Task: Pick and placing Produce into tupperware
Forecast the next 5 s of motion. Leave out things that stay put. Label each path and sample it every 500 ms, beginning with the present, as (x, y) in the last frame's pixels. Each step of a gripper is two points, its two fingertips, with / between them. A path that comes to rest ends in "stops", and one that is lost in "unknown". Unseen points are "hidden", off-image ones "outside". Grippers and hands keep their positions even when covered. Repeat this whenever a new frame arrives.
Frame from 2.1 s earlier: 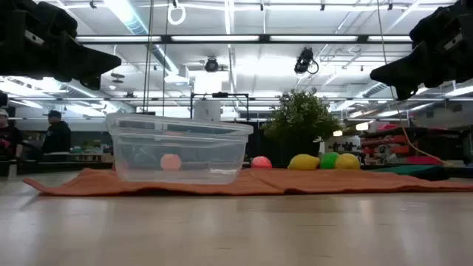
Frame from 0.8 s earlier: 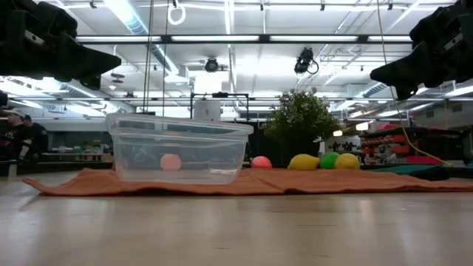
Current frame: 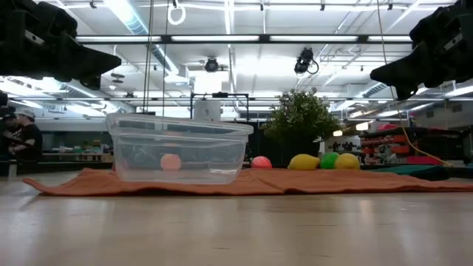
robot's left gripper: (120, 65)/(118, 63) (120, 65)/(118, 63) (120, 64)/(119, 64) (120, 65)/(119, 64) (120, 64)/(119, 63) (120, 64)/(119, 63) (123, 50)/(123, 50) (109, 0)/outside outside outside outside
robot's right gripper: (372, 77)/(372, 77) (372, 77)/(372, 77) (372, 77)/(372, 77) (372, 77)/(372, 77) (372, 77)/(372, 77) (372, 76)/(372, 76) (371, 28)/(371, 28) (374, 17)/(374, 17) (373, 16)/(373, 16) (381, 2)/(381, 2) outside

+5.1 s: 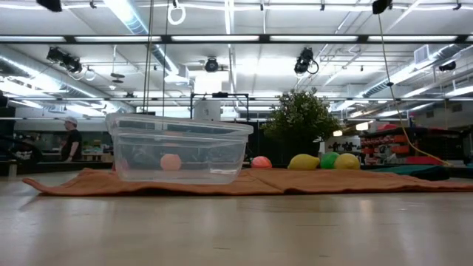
robot's left gripper: outside outside outside (167, 47)/(169, 46) (168, 73)/(169, 73) (172, 96)/(172, 96) (160, 131)/(165, 130) (168, 132)/(177, 131) (166, 132)/(185, 130) (157, 155)/(179, 155) (161, 159)/(183, 159)
robot's right gripper: outside outside outside (351, 25)/(351, 25) (343, 41)/(343, 41) (341, 45)/(341, 45) stops

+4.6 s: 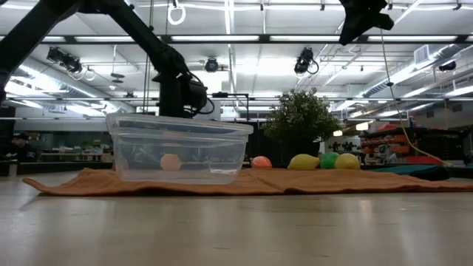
orange-pink peach: (171, 163) (171, 163) (171, 163) (172, 163) (173, 161) (177, 153) (183, 134) (189, 119) (191, 112) (192, 119) (194, 129)
robot's left gripper: (158, 157)/(180, 158) (160, 161)/(182, 162) (161, 164)/(181, 166) (165, 164)/(181, 165) (166, 162)/(182, 163) (170, 153)/(185, 152) (178, 137)/(191, 131) (184, 125)/(196, 116) (187, 120)/(197, 109) (185, 116)/(198, 104) (192, 117)/(206, 111)

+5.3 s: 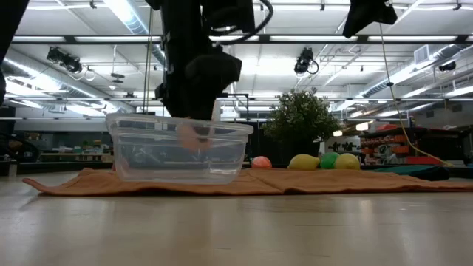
orange-pink peach: (194, 135) (191, 144) (189, 154) (186, 161) stops
robot's left gripper: (189, 140)/(202, 140) (185, 153)/(197, 157) (183, 156)/(195, 162) (182, 127)/(195, 126) (141, 95)/(158, 94) (141, 106)/(159, 106) (87, 139)/(108, 140) (117, 141)/(143, 138) (110, 161)/(138, 160) (110, 171)/(137, 171) (113, 172)/(135, 172)
robot's right gripper: (345, 37)/(345, 37) (345, 38)/(345, 38) (344, 38)/(344, 38) (344, 38)/(344, 38) (344, 37)/(344, 37) (343, 37)/(343, 37) (337, 39)/(337, 39) (338, 51)/(338, 51) (336, 47)/(336, 47) stops

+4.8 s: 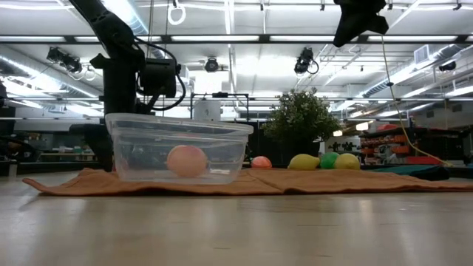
red strawberry: (121, 166) (124, 165) (130, 159) (166, 122) (169, 96) (171, 70) (159, 91) (152, 125) (150, 150) (150, 157) (150, 161)
robot's left gripper: (111, 172)/(137, 172) (117, 172)/(132, 172) (126, 167)/(140, 167) (168, 128)/(180, 124) (178, 91)/(189, 83) (167, 81)/(178, 70) (155, 85)/(164, 75) (145, 139)/(151, 137) (147, 156)/(152, 158) (149, 157)/(154, 160) (151, 158)/(156, 160)

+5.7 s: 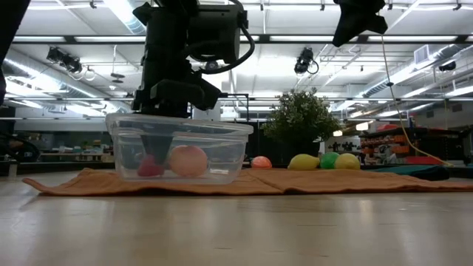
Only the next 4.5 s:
robot's left gripper: (152, 158)/(159, 160) (165, 136)/(174, 135) (230, 58)/(238, 47) (207, 69)/(209, 63) (185, 53)/(185, 49) (185, 58)/(185, 55) stops
robot's right gripper: (334, 46)/(334, 46) (334, 46)/(334, 46) (334, 46)/(334, 46) (335, 45)/(335, 45) (346, 37)/(346, 37) (354, 86)/(354, 86) (329, 112)/(342, 117) (326, 137)/(358, 140) (327, 153)/(359, 153) (331, 168)/(363, 166)

